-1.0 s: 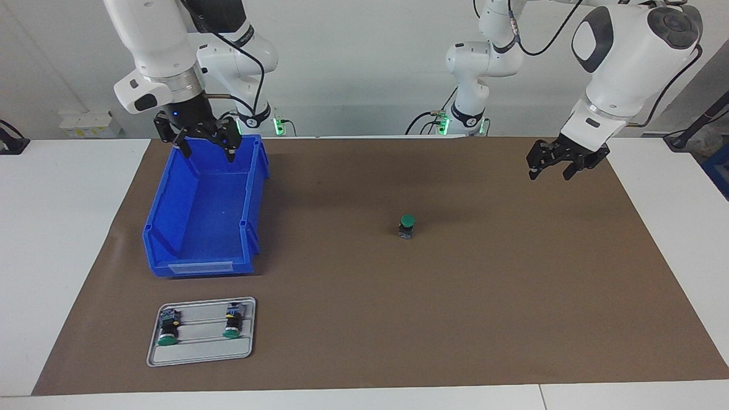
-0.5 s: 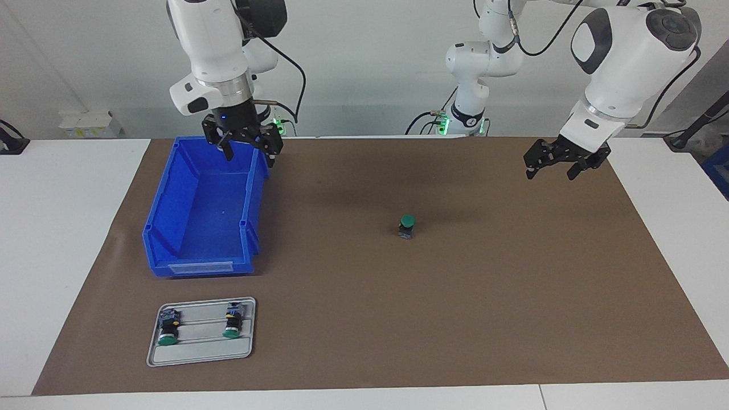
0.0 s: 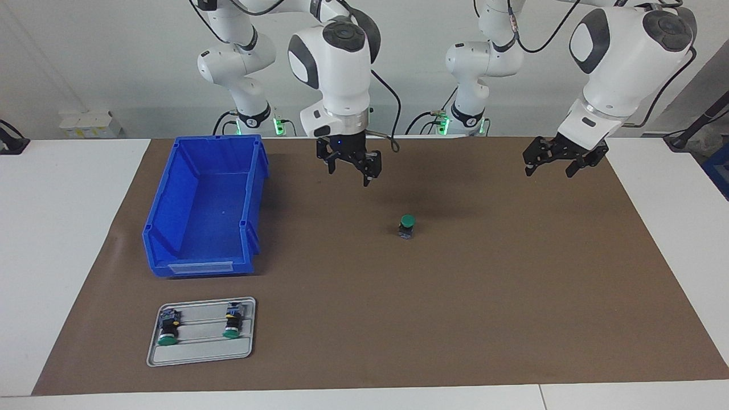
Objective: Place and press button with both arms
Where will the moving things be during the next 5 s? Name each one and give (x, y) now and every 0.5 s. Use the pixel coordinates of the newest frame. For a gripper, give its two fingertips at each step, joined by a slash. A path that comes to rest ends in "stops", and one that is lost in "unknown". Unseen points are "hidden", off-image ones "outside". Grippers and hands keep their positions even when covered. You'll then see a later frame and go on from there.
green push button: (407, 227) (407, 227) (407, 227) (407, 227) (407, 227) (406, 227) (408, 226) (394, 226) (352, 225) (271, 230) (226, 237)
robot's right gripper: (333, 172)/(364, 183) (369, 197)/(399, 210) (391, 210)/(419, 222) (396, 222)/(422, 233) (392, 224)/(416, 235) (396, 225)/(415, 234) (403, 226)/(413, 230) (390, 228)/(400, 233) (331, 223)/(342, 228) (263, 228)/(275, 232) (207, 238)/(220, 241)

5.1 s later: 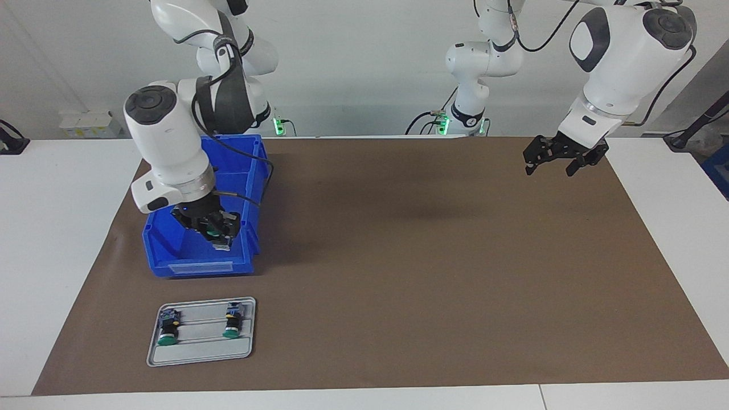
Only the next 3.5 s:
green push button: (218, 238) (199, 239) (198, 242) (205, 245) stops
robot's right gripper: (198, 239)/(211, 242) (189, 237)/(202, 238) (195, 246)/(207, 246) (203, 249)/(215, 250) (190, 247)/(219, 247) (177, 228)/(211, 231) (176, 196)/(213, 200) (166, 167)/(206, 171)

